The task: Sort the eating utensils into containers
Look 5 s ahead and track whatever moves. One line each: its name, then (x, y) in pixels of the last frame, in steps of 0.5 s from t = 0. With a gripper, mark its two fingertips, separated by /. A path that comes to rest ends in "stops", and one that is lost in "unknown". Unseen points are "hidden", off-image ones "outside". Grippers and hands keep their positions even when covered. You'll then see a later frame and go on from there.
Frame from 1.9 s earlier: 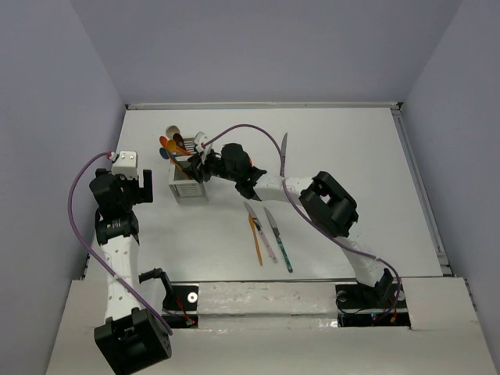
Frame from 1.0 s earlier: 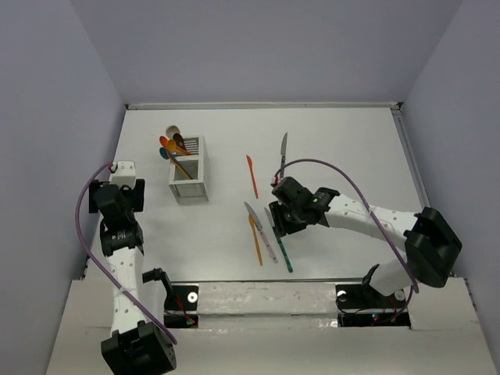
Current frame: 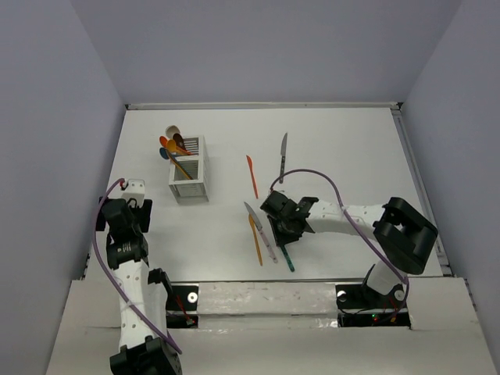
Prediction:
green-handled knife: (280, 239) (285, 229) (227, 127) (180, 147) (172, 164) (171, 169) stops
black-handled knife: (283, 158) (283, 158) (283, 158) (283, 158) (283, 158) (283, 158) (283, 158) (283, 158) (283, 158) (282, 149) (242, 123)
robot's left gripper: (104, 215)/(134, 216) (104, 214)/(134, 216) (108, 210)/(138, 209) (109, 212)/(138, 211) (108, 213)/(137, 211) (108, 212)/(137, 211) (110, 211)/(139, 210) (106, 203)/(136, 203) (107, 202)/(137, 203) (103, 192)/(133, 193) (107, 139)/(141, 145)
robot's right gripper: (277, 243)/(282, 242) (286, 234)/(286, 234) (226, 134)/(226, 134) (163, 153)/(163, 153) (177, 171)/(177, 171) (176, 174)/(182, 162) (246, 128)/(261, 124) (279, 167)/(293, 166) (279, 166)/(288, 165) (290, 170)/(290, 170) (258, 116)/(258, 116)

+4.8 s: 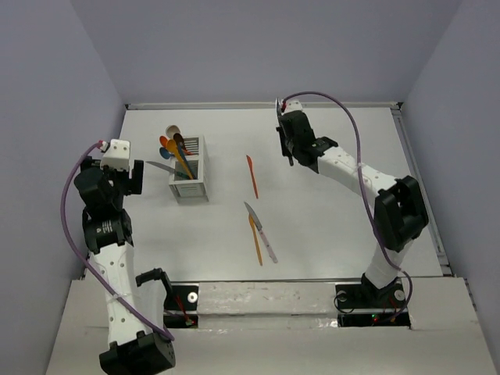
black-handled knife: (284, 132) (194, 112) (155, 110) (151, 118) (150, 120) (155, 126) (162, 137) (167, 145) (172, 157) (173, 168) (173, 171)
robot's left gripper: (100, 167)/(133, 170) (128, 129)/(159, 139) (137, 132)/(165, 141) (141, 128)/(162, 130) (151, 131)/(164, 132) (168, 133)/(168, 133) (173, 145)/(174, 145) (178, 145)/(179, 146) (178, 154)/(183, 155) (163, 150)/(179, 153) (123, 137)/(149, 138)
robot's right gripper: (288, 143)/(288, 143) (202, 112)/(202, 112) (170, 136)/(170, 136) (165, 141)/(165, 141) (163, 142)/(163, 142) (165, 146)/(165, 146) (193, 165)/(209, 150) (226, 183)/(243, 172) (239, 187)/(257, 179) (250, 175)/(266, 171) (248, 172)/(260, 167)

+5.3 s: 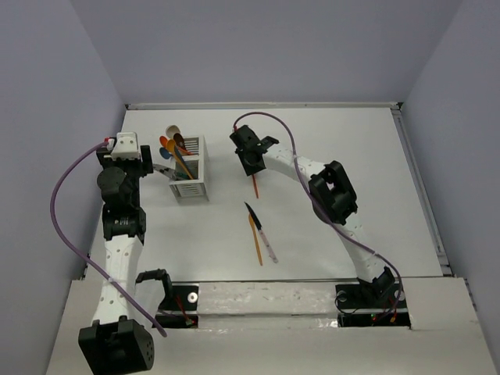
red-orange plastic knife: (252, 177) (248, 157) (197, 136) (129, 172) stops
robot's left gripper: (115, 148)/(142, 146) (102, 162)/(130, 159) (104, 171)/(131, 168) (104, 171)/(131, 169) (88, 170)/(115, 164) (107, 156)/(127, 152) (118, 169)/(138, 164) (121, 173)/(141, 167) (125, 167)/(135, 165) (131, 174)/(132, 174) (125, 179)/(133, 179)
robot's right gripper: (253, 171)/(257, 170) (259, 172)/(259, 172) (191, 114)/(191, 114) (176, 154)/(176, 154) (192, 145)/(192, 145) (216, 158)/(216, 158) (225, 168)/(225, 168) (229, 172)/(229, 172) (233, 173)/(233, 173) (239, 171)/(239, 171) (240, 172)/(240, 172)

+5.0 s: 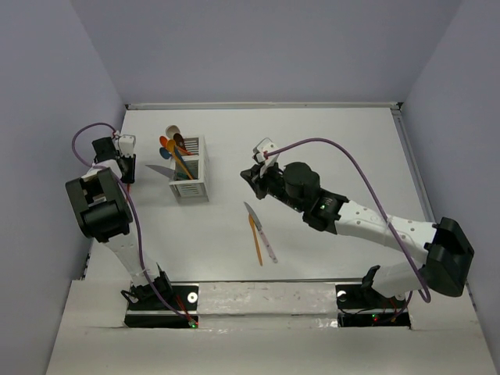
robot's left gripper: (125, 178)/(133, 179) (131, 178)/(131, 178) (127, 181)/(127, 181) (114, 163)/(114, 163) (81, 111)/(81, 111) (121, 168)/(136, 166) (131, 174)/(144, 173) (138, 175)/(139, 175) (135, 175)/(135, 175) (130, 178)/(130, 178) (127, 174)/(127, 174)
robot's right gripper: (240, 172)/(240, 172) (240, 175)/(240, 175) (242, 173)/(242, 173) (243, 173)/(243, 173) (217, 162)/(225, 154) (217, 174)/(226, 164) (219, 180)/(228, 171) (222, 181)/(231, 172) (229, 181)/(238, 172) stops

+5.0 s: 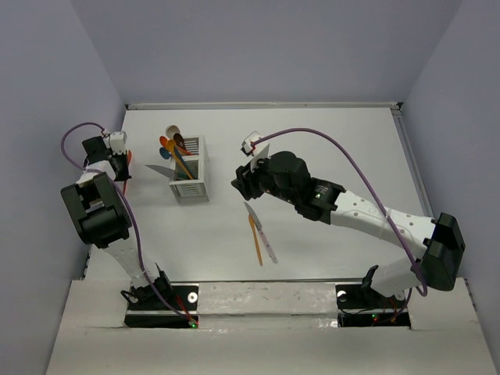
red-orange plastic knife: (127, 173) (120, 168) (115, 154) (105, 131) (118, 116) (151, 111) (160, 115) (165, 118) (169, 119) (174, 126) (180, 141)
robot's left gripper: (127, 174)/(127, 174) (121, 169)/(121, 169) (116, 158)/(116, 158) (106, 135)/(106, 135) (117, 120)/(117, 120) (149, 118)/(149, 118) (159, 122)/(159, 122) (164, 124)/(164, 124) (168, 126)/(168, 126) (170, 131)/(170, 131) (139, 139)/(169, 146)
robot's right gripper: (231, 181)/(240, 172) (231, 181)/(240, 172) (231, 182)/(240, 173) (222, 175)/(232, 166) (196, 135)/(214, 124) (176, 111)/(195, 106) (166, 119)/(176, 115) (162, 119)/(172, 118) (161, 120)/(170, 120) (164, 119)/(164, 119) (172, 128)/(172, 128)

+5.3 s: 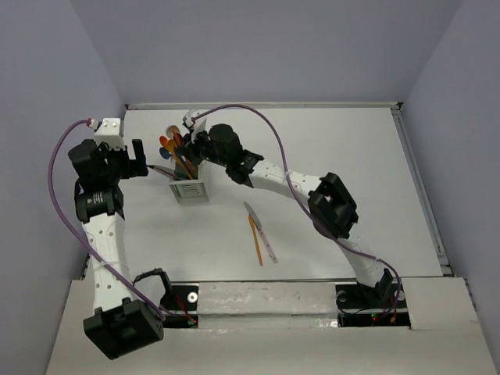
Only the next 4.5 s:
pink-handled knife: (261, 232) (261, 232) (261, 232) (261, 232) (261, 232) (260, 232) (261, 192) (208, 154) (174, 145) (176, 154)
robot's left gripper: (115, 155)/(146, 155) (119, 161)/(148, 161) (121, 165)/(150, 167) (122, 181)/(150, 182) (120, 180)/(149, 182) stops
robot's right gripper: (175, 149)/(175, 149) (179, 168)/(185, 160) (219, 162)/(230, 155) (260, 234)/(272, 228) (262, 241)/(270, 237) (259, 232)/(260, 232) (269, 208)/(269, 208) (206, 136)/(207, 135) (169, 152)/(169, 151) (180, 159)/(180, 159)

